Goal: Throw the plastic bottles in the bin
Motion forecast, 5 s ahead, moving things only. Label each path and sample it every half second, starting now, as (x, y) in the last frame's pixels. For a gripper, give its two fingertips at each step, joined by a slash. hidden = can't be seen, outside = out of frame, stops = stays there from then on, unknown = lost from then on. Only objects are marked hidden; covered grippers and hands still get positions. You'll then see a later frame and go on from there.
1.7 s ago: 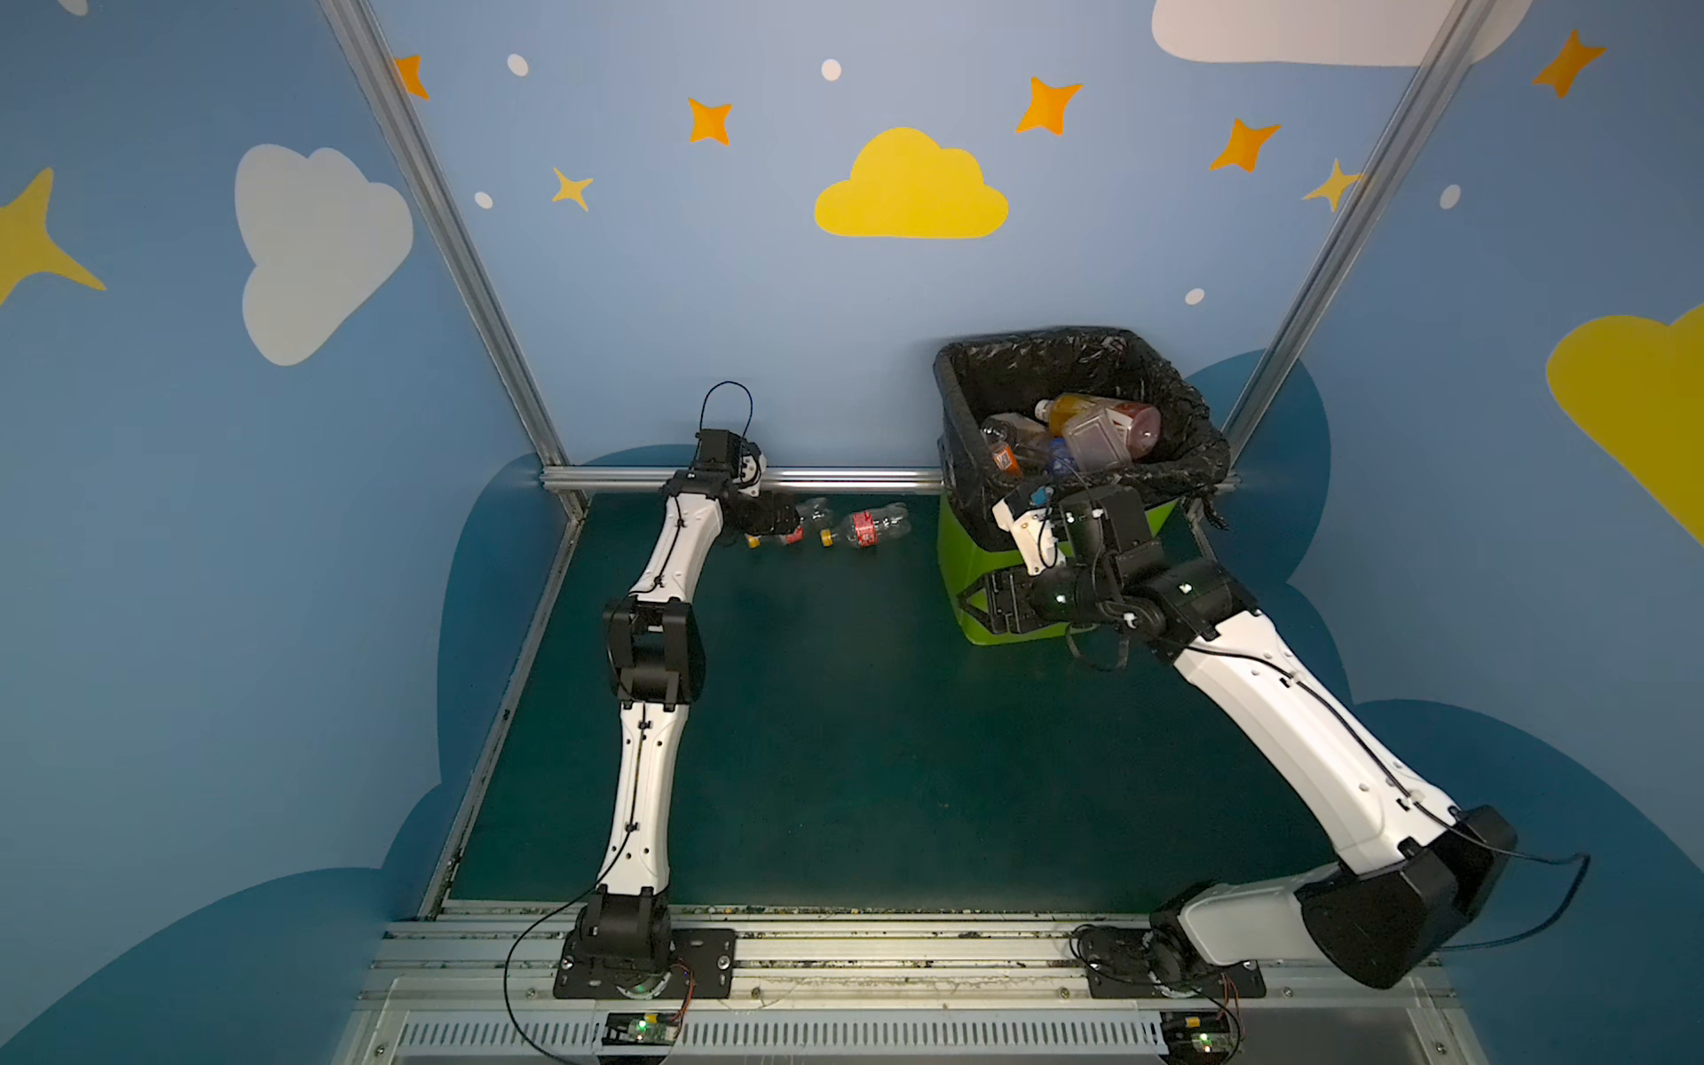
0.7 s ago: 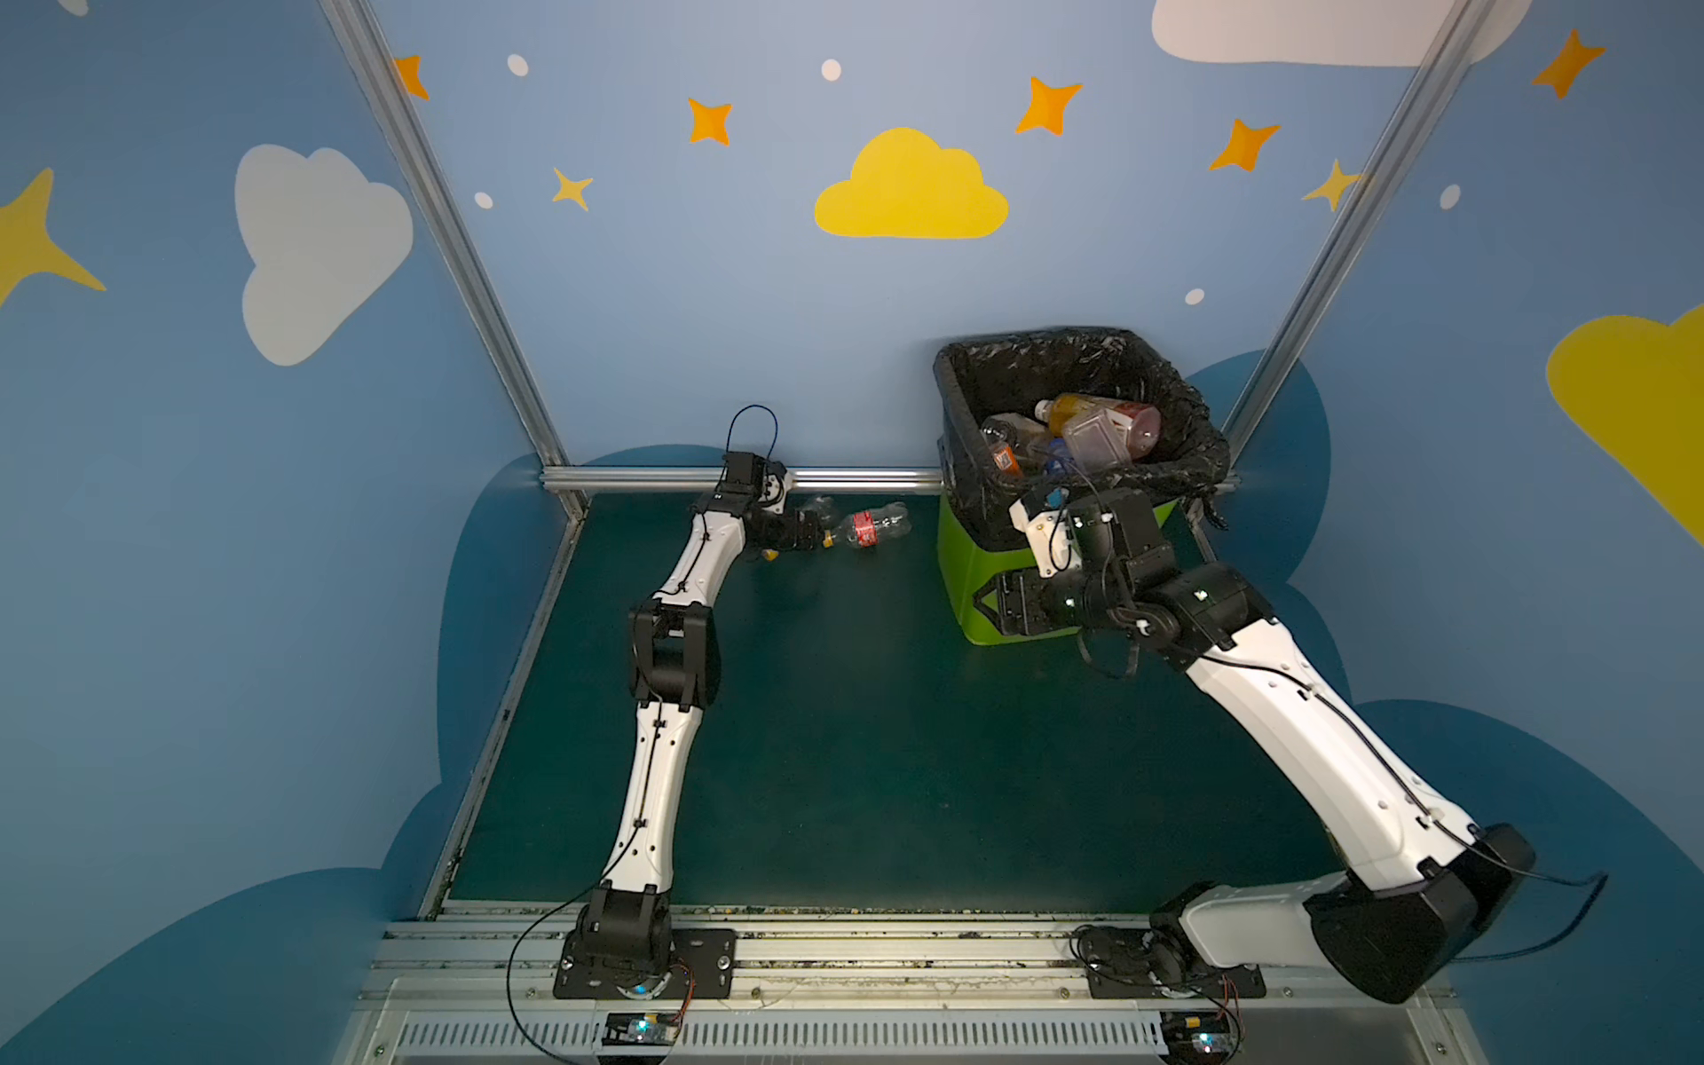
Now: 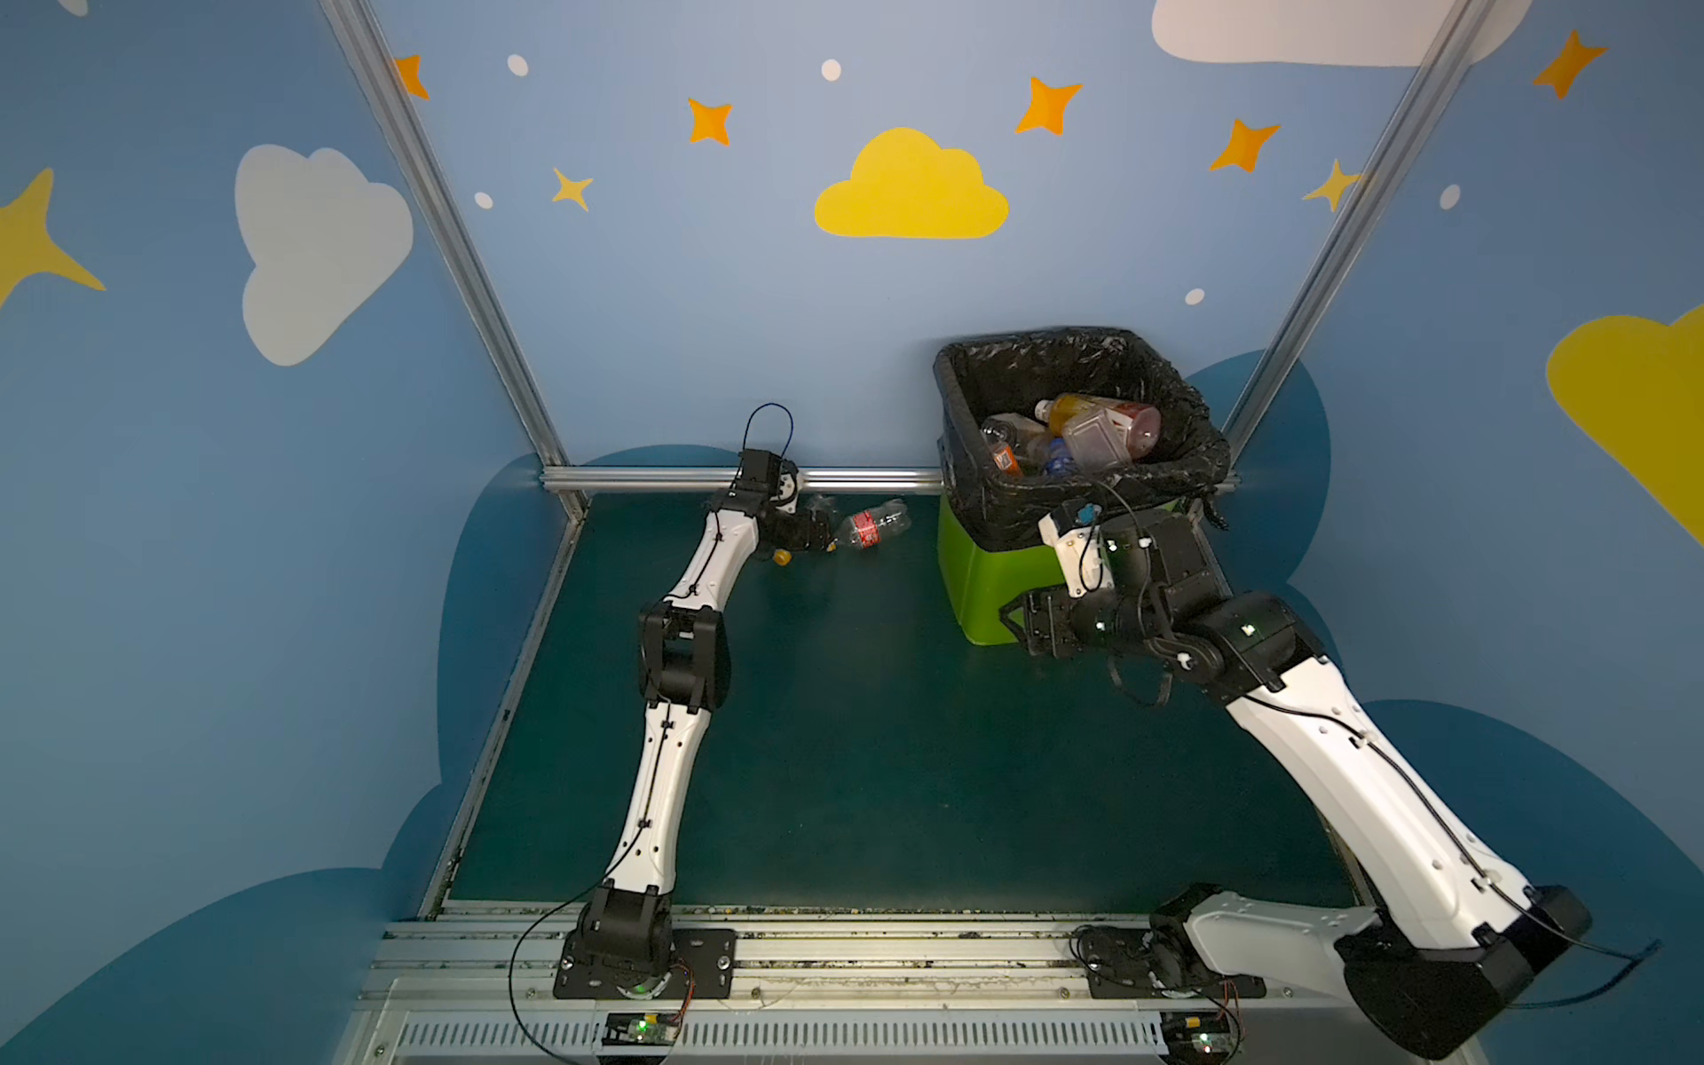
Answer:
clear bottle with red label and yellow cap: (809, 525) (809, 525) (807, 526) (805, 529) (804, 530) (804, 530) (804, 530) (802, 529) (794, 526) (762, 503) (902, 280)
robot's left gripper: (789, 533)/(833, 530) (790, 539)/(830, 534) (787, 541)/(819, 537) (783, 546)/(813, 542) (780, 552)/(810, 547) (775, 546)/(806, 542) (774, 548)/(806, 547) (781, 556)/(807, 555) (784, 555)/(797, 556) (750, 545)/(766, 544) (890, 337)/(908, 339)
robot's right gripper: (1001, 614)/(1047, 603) (1010, 619)/(1057, 608) (1016, 625)/(1062, 612) (1020, 627)/(1066, 614) (1020, 635)/(1066, 621) (1022, 636)/(1067, 621) (1023, 636)/(1069, 622) (1024, 637)/(1069, 623) (1020, 634)/(1065, 621) (1036, 617)/(1083, 605) (1053, 607)/(1101, 596)

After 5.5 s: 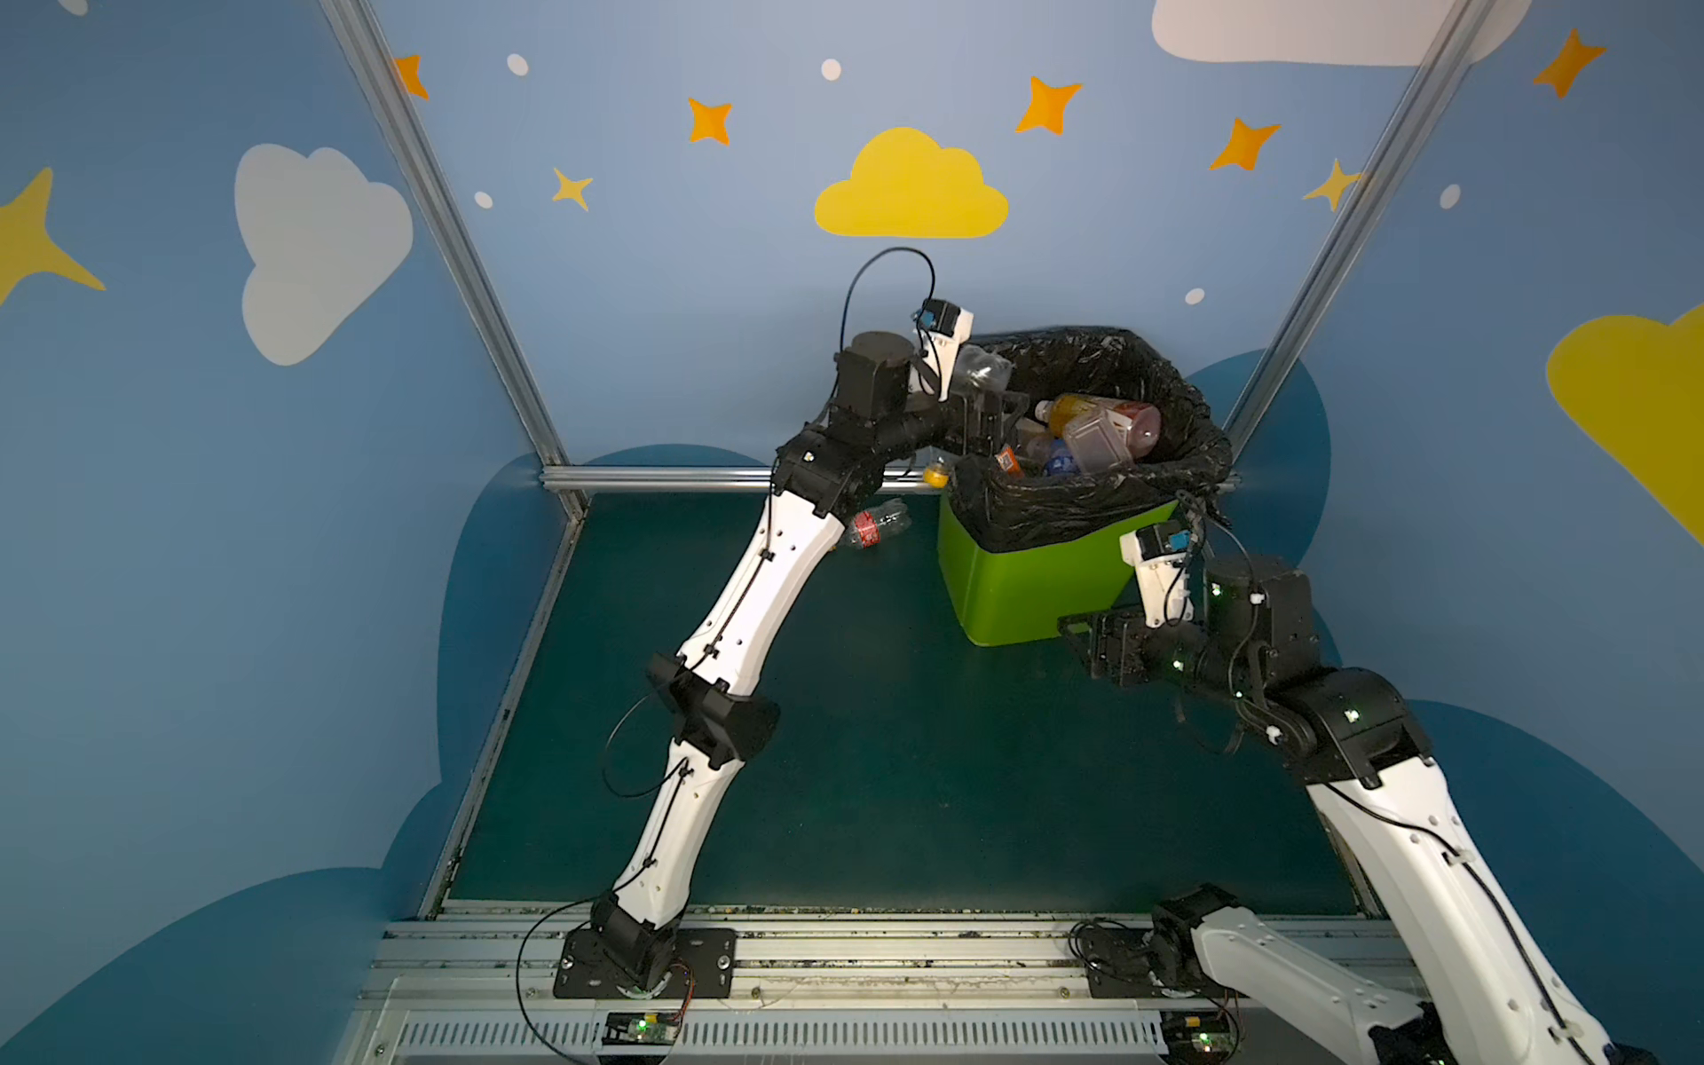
clear bottle with red label and yellow cap: (969, 407) (833, 740) (764, 815) (744, 836) (739, 849) (749, 849) (770, 849) (785, 849) (784, 849) (798, 845) (802, 786)
robot's left gripper: (958, 377)/(1020, 393) (949, 401)/(1001, 412) (718, 614)/(779, 601) (678, 841)/(723, 814) (704, 868)/(745, 834) (724, 841)/(763, 813) (747, 842)/(781, 813) (750, 780)/(784, 751) (667, 725)/(718, 695) (640, 740)/(694, 710) (641, 735)/(697, 704)
robot's right gripper: (1062, 621)/(1109, 612) (1057, 631)/(1103, 621) (933, 751)/(959, 722) (887, 807)/(918, 784) (891, 832)/(929, 808) (863, 861)/(912, 840) (801, 873)/(857, 855) (792, 868)/(851, 849) (756, 860)/(816, 833) (784, 884)/(827, 855) (790, 832)/(823, 804)

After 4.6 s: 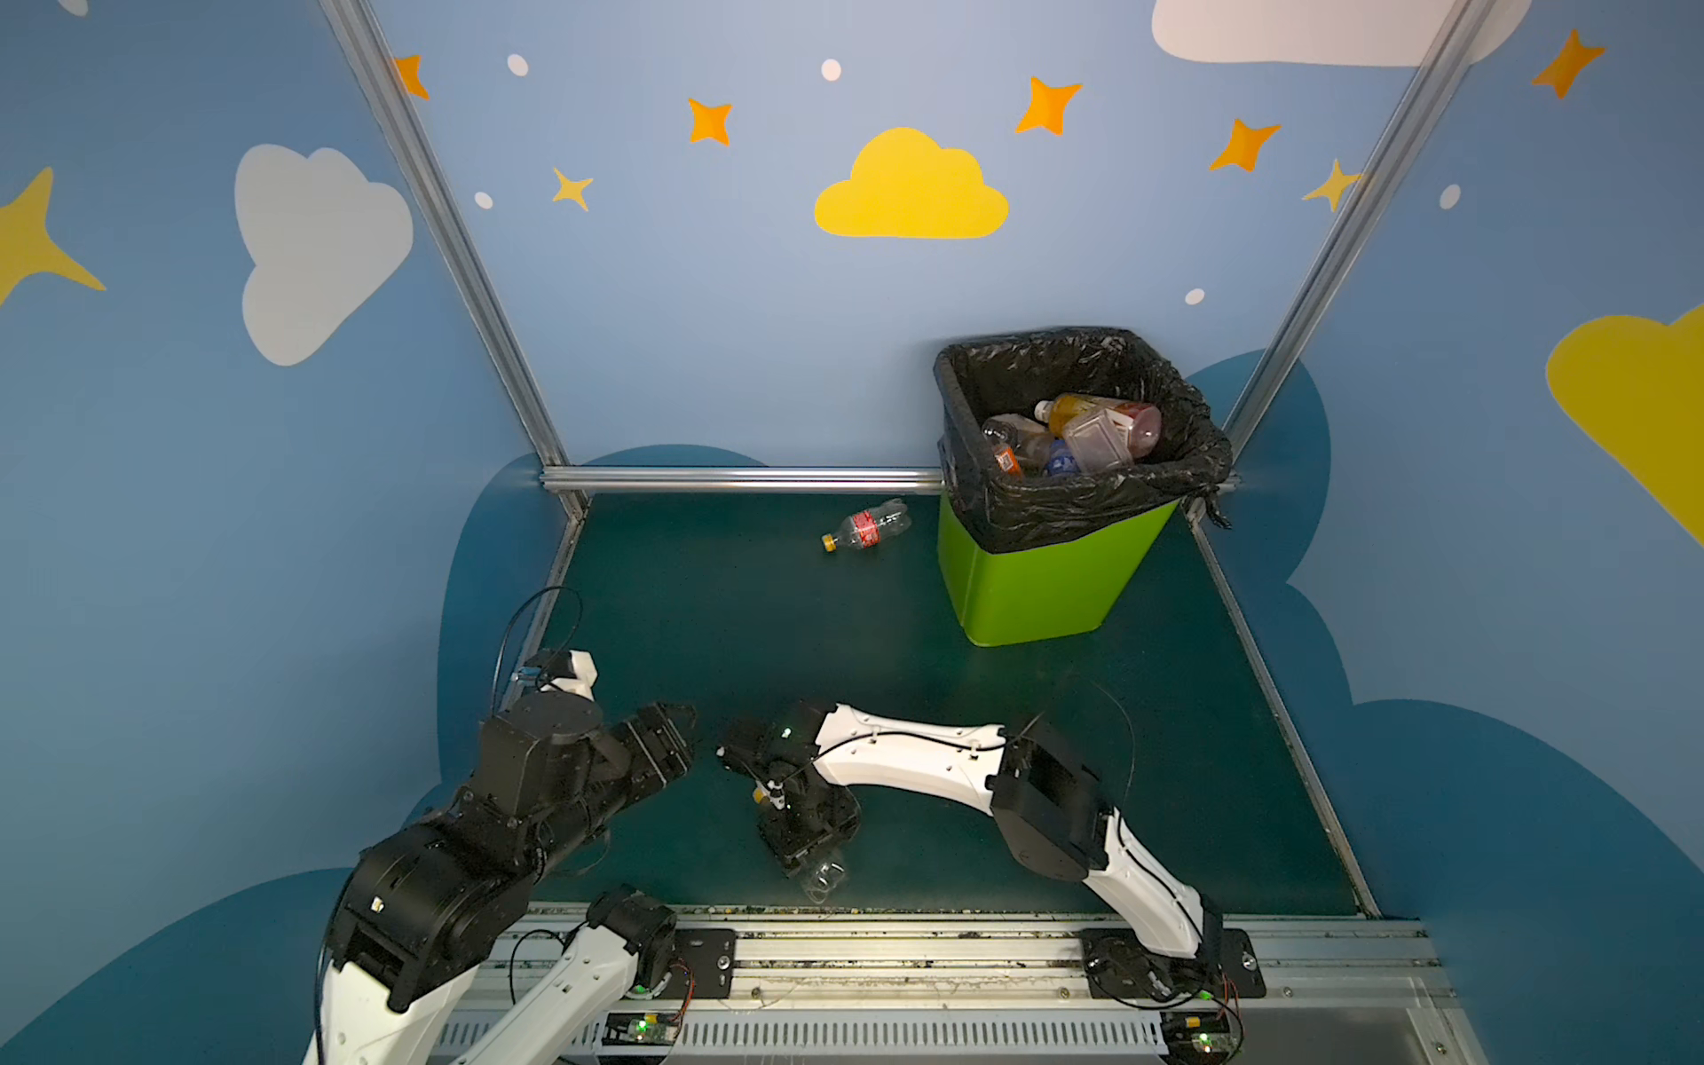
clear bottle with red label and yellow cap: (804, 844) (801, 764) hidden (1041, 386) stops
robot's left gripper: (640, 740)/(694, 710) (642, 727)/(698, 695) (675, 653)/(735, 624) (704, 644)/(755, 619) (775, 564)/(825, 555) (823, 499)/(867, 511) (822, 490)/(870, 503) (843, 497)/(887, 515) (847, 511)/(888, 526) (855, 520)/(888, 532) (864, 536)/(884, 543)
robot's right gripper: (788, 878)/(827, 852) (789, 785)/(821, 753) (963, 361)/(1034, 342) (1055, 378)/(1129, 375) (1062, 516)/(1116, 508) (1059, 645)/(1104, 645) (1025, 610)/(1069, 612) (1029, 606)/(1074, 608) (1057, 611)/(1105, 615) (1088, 626)/(1139, 633) (1107, 635)/(1159, 644)

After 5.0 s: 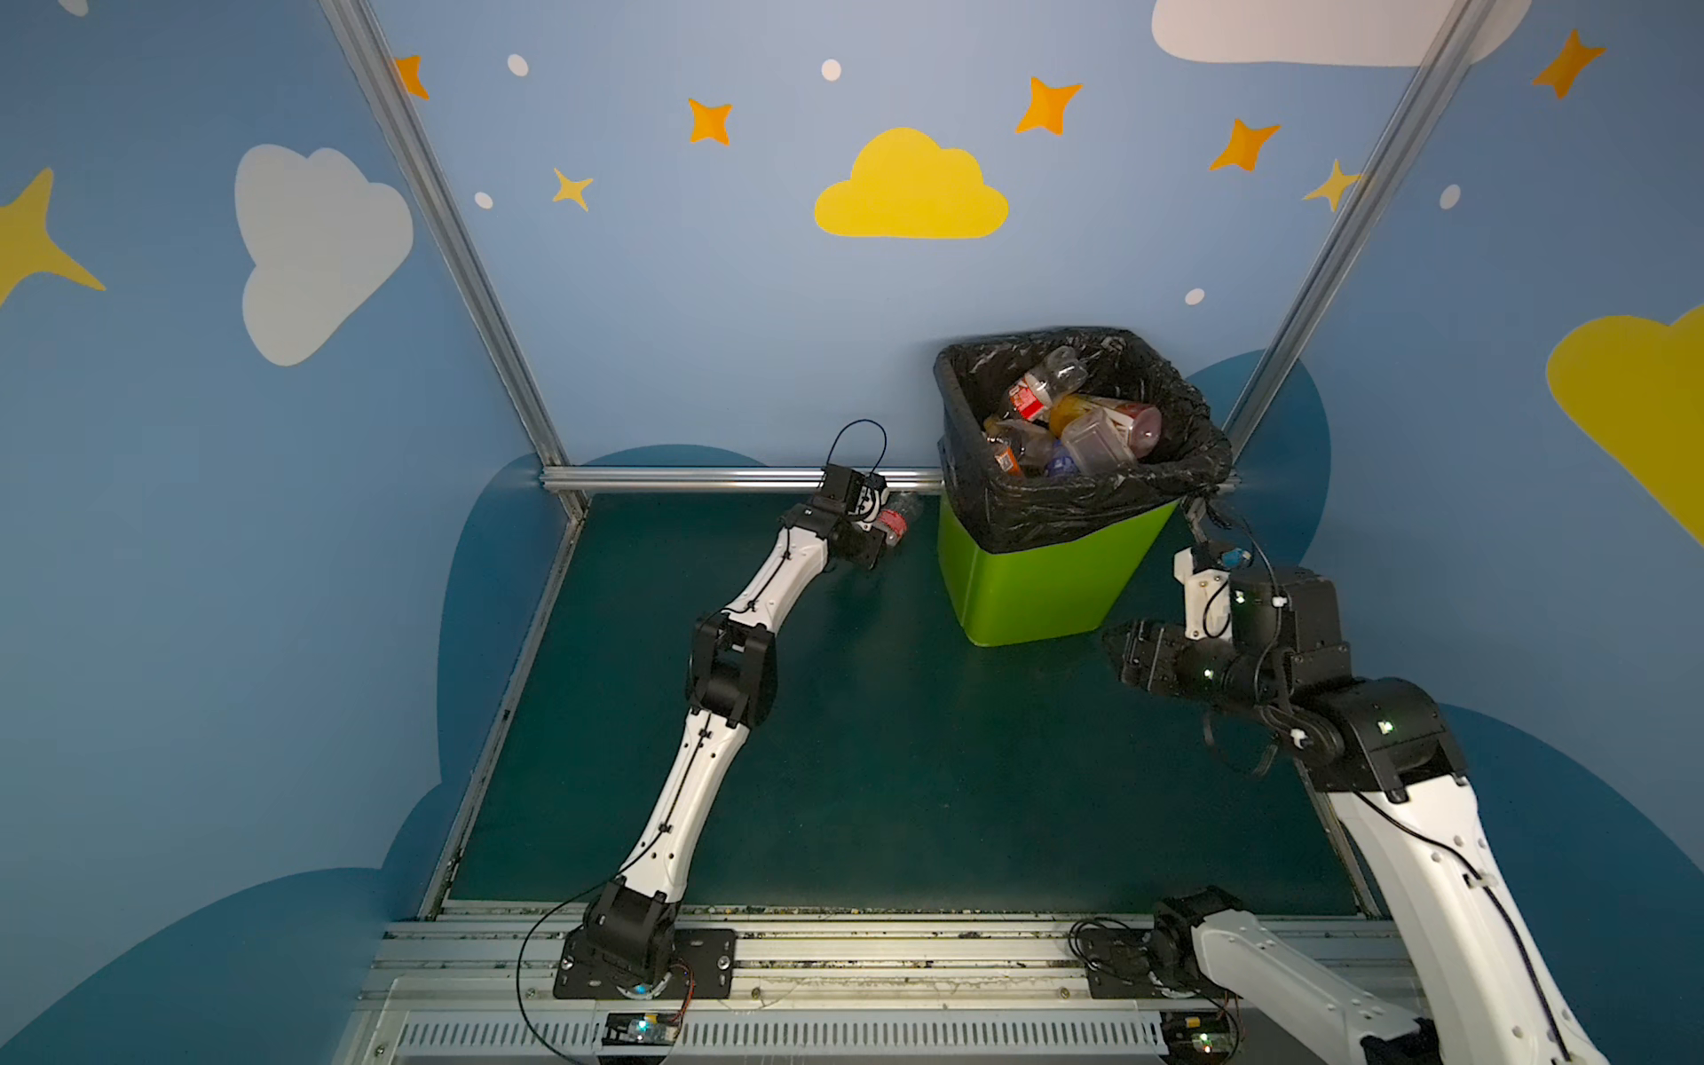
clear bottle with red label and yellow cap: (1046, 383) (1046, 383) (1046, 383) (1046, 383) (1046, 383) (1046, 381) (1044, 383) (1044, 383) (1044, 383) (992, 388) (916, 396)
clear bottle with red label and yellow cap: (889, 525) (886, 528) (865, 530) (899, 460) (985, 343) (1047, 440) (1051, 442) (1052, 442) (1052, 442) (993, 448) (900, 457)
green bin with black liner: (1068, 482) (1068, 482) (1068, 482) (1068, 482) (1068, 482) (1068, 482) (1068, 482) (1068, 482) (1068, 482) (1011, 486) (924, 494)
robot's left gripper: (865, 535)/(885, 542) (858, 541)/(873, 546) (839, 552)/(853, 556) (757, 544)/(776, 546) (906, 349)/(952, 370) (895, 384)/(962, 402) (794, 489)/(867, 500) (671, 559)/(741, 537) (686, 572)/(748, 549) (723, 546)/(778, 523) (722, 527)/(779, 507)
robot's right gripper: (1105, 635)/(1157, 643) (1112, 639)/(1166, 646) (1114, 639)/(1167, 646) (1090, 621)/(1138, 627) (1075, 585)/(1120, 590) (1085, 596)/(1131, 599) (1115, 588)/(1169, 596) (1210, 537)/(1231, 572) (1143, 485)/(1150, 516) (1075, 515)/(1083, 544) (965, 544)/(976, 571)

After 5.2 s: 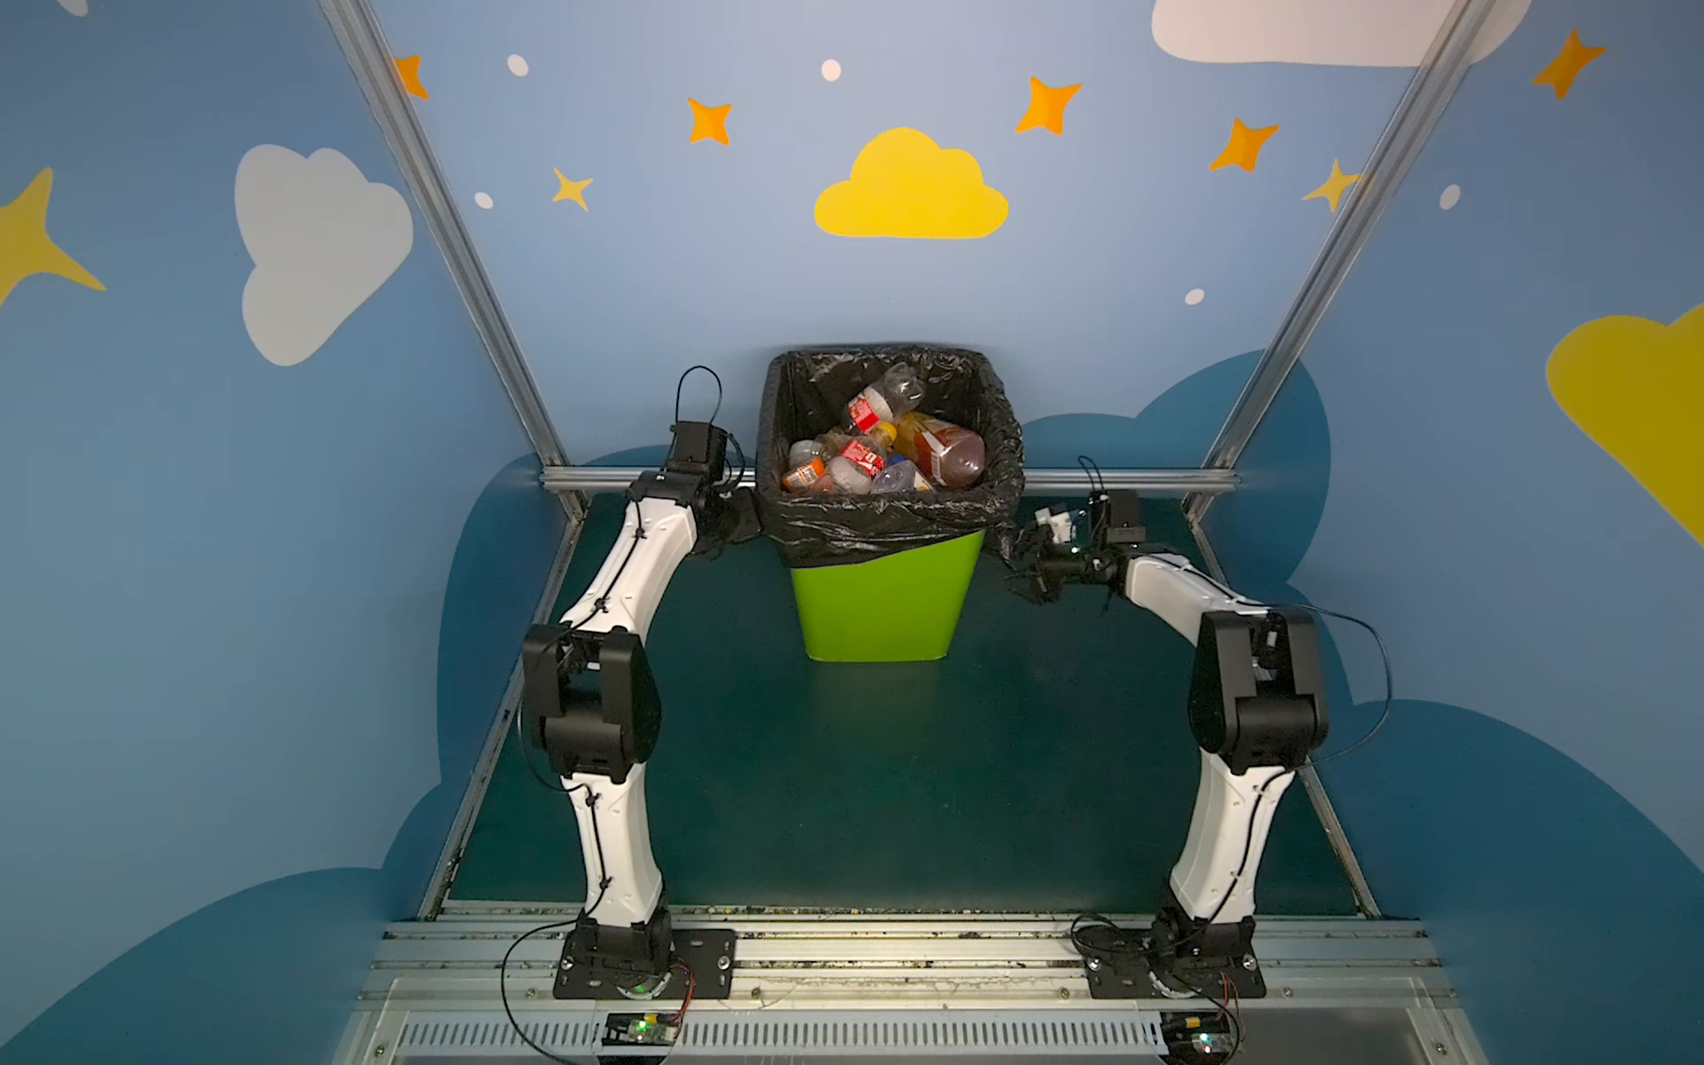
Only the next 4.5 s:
robot's left gripper: (717, 534)/(774, 514) (618, 584)/(681, 556) (628, 675)/(687, 651) (662, 660)/(721, 649) stops
robot's right gripper: (983, 547)/(995, 575) (1090, 520)/(1123, 544) (1092, 555)/(1138, 570) (1086, 604)/(1138, 613) (1088, 640)/(1145, 642) stops

